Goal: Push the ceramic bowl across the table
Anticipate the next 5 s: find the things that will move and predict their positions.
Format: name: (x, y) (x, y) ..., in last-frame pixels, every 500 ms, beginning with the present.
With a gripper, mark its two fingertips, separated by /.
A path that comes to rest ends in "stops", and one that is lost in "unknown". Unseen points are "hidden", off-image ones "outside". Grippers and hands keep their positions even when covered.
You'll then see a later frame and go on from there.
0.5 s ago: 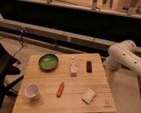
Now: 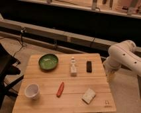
robot's right gripper: (109, 82)/(105, 66) (109, 82)/(105, 66) (109, 82)/(105, 66) (109, 82)/(105, 66) (108, 81)/(104, 65) (107, 80)/(103, 65) (107, 80)/(103, 64) (106, 79)/(103, 64) (106, 79)/(102, 63) (105, 78)/(102, 63) (105, 78)/(101, 62)

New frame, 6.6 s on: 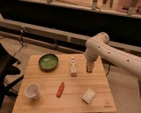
robot's right gripper: (89, 71)/(85, 57) (85, 70)/(81, 57) (82, 70)/(77, 57) (75, 70)/(71, 58) (78, 70)/(74, 58) (76, 70)/(72, 57) (77, 70)/(72, 58) (77, 70)/(73, 57) (75, 70)/(71, 57) (78, 70)/(73, 58) (76, 70)/(71, 57)

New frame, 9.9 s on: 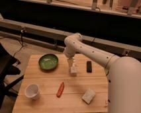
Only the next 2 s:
robot's right gripper: (70, 67)/(64, 56) (68, 67)/(63, 56) (67, 67)/(63, 56) (65, 65)/(63, 60) (63, 62)/(63, 62)

